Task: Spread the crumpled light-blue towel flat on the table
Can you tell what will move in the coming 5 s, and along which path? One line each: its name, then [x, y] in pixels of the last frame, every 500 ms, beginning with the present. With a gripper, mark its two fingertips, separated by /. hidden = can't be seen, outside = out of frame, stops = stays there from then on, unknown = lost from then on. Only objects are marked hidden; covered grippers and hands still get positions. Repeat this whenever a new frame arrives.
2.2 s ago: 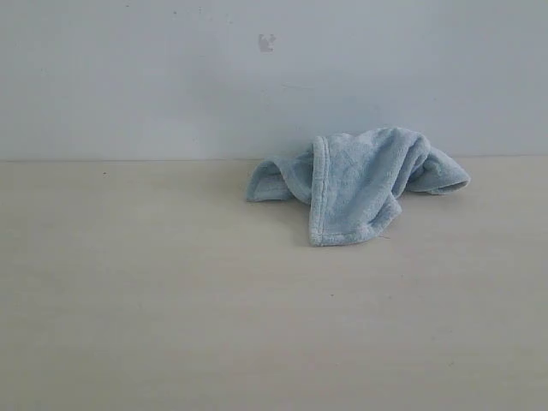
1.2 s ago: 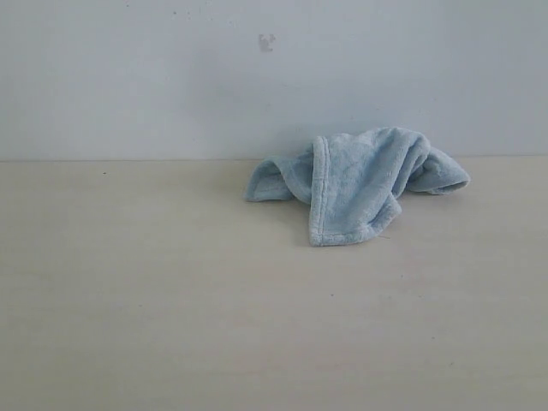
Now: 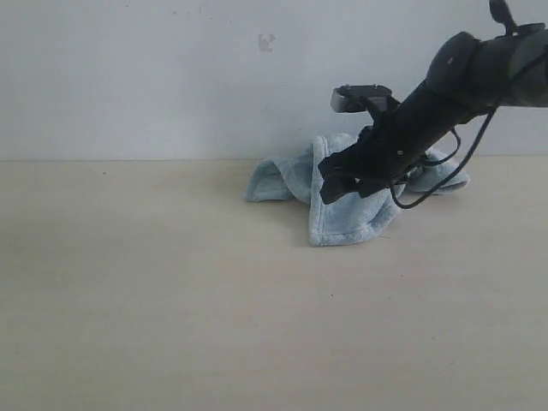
light-blue towel: [356, 181] [356, 181] [356, 181] [358, 178] [407, 230] [457, 282] [478, 307] [469, 299] [469, 308] [469, 315] [469, 315]
robot's right gripper: [325, 198]/[360, 193] [310, 226]/[340, 213] [305, 248]/[335, 234] [335, 220]/[337, 219] [466, 159]/[470, 157] outside outside stops

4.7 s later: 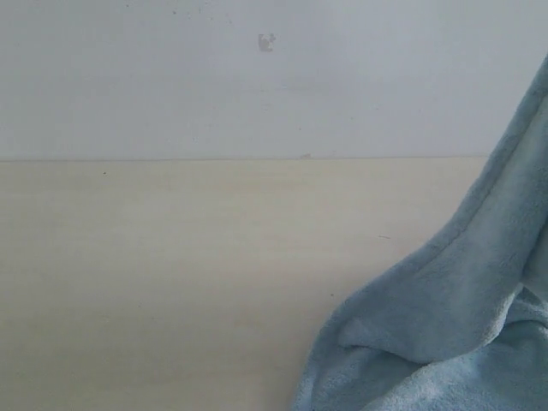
robot's left gripper: outside outside outside [72, 286]/[92, 283] [192, 344]/[218, 343] [242, 361]/[270, 366] [264, 403]/outside [260, 395]/[292, 402] [239, 388]/outside [268, 409]/outside [275, 409]/outside

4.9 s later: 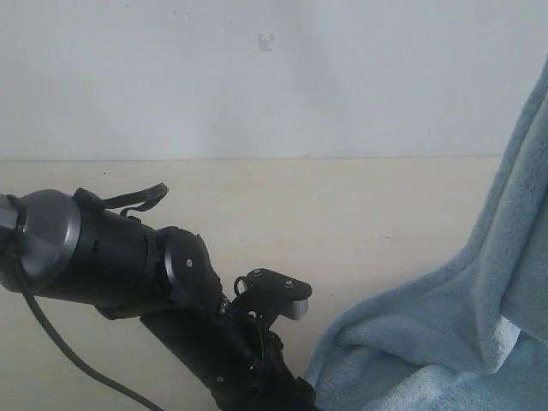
light-blue towel: [474, 325] [474, 325] [474, 325] [474, 325] [474, 325] [474, 325] [474, 325] [471, 324] [418, 305] [318, 257] [276, 195]
robot's left gripper: [273, 409]/outside outside outside [221, 371]/[224, 373] outside [276, 385]/outside [277, 395]/outside outside [188, 366]/[190, 369] [18, 188]/[21, 191] outside

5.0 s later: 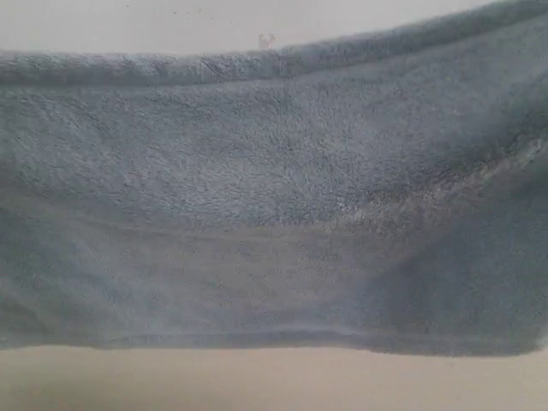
light-blue towel: [276, 195] [274, 207] [274, 194] [274, 233] [274, 261] [276, 286] [280, 297] [283, 303] stops
robot's left gripper: outside outside outside outside outside outside [27, 165]/[31, 166] [40, 124]/[76, 140] [6, 184]/[12, 186] [11, 272]/[15, 273] [28, 292]/[32, 293]
robot's right gripper: outside outside outside outside outside outside [535, 161]/[538, 160] [475, 135]/[517, 122] [528, 147]/[528, 147] [520, 226]/[521, 226] [519, 232]/[520, 232]

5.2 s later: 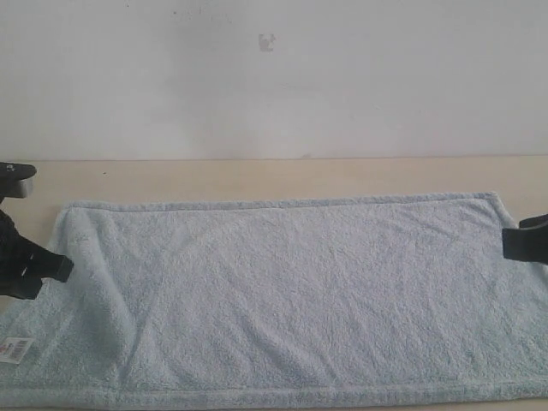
light-blue towel: [283, 303] [283, 303] [283, 303] [283, 303] [275, 308] [268, 311] stops
robot's left gripper: [29, 294]/[33, 294] [32, 307]/[35, 307] [30, 341]/[34, 342] [29, 360]/[32, 361] outside outside outside outside stops
robot's right gripper: [525, 232]/[526, 232] [526, 233]/[526, 233] [526, 233]/[526, 233] [525, 233]/[526, 233] [525, 232]/[526, 232] [485, 225]/[485, 225] [482, 199]/[483, 199] [463, 209]/[464, 209] [470, 214]/[470, 214] [503, 210]/[503, 210] [468, 201]/[469, 201]

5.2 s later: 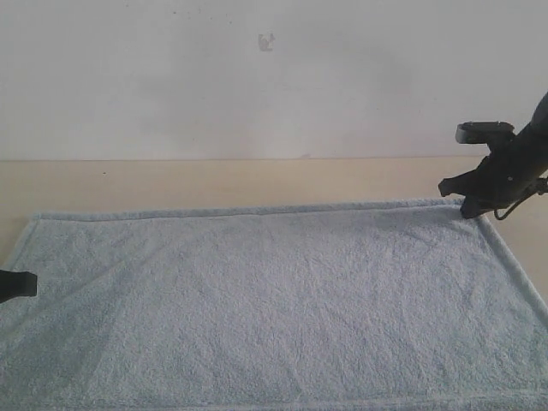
robot's left gripper: outside outside outside/[0, 255] [23, 212]/[26, 212] [48, 224]/[52, 224] [54, 238]/[57, 238] [51, 233]/[53, 233] [29, 219]/[32, 218] outside outside outside
robot's right gripper: [465, 215]/[465, 215] [479, 218]/[479, 218] [458, 165]/[458, 165] [443, 146]/[443, 146] [396, 199]/[396, 199] [377, 230]/[378, 230] [377, 230]/[377, 229] [376, 230]/[376, 230] [372, 237]/[372, 237] [378, 153]/[378, 153] [514, 94]/[514, 94]

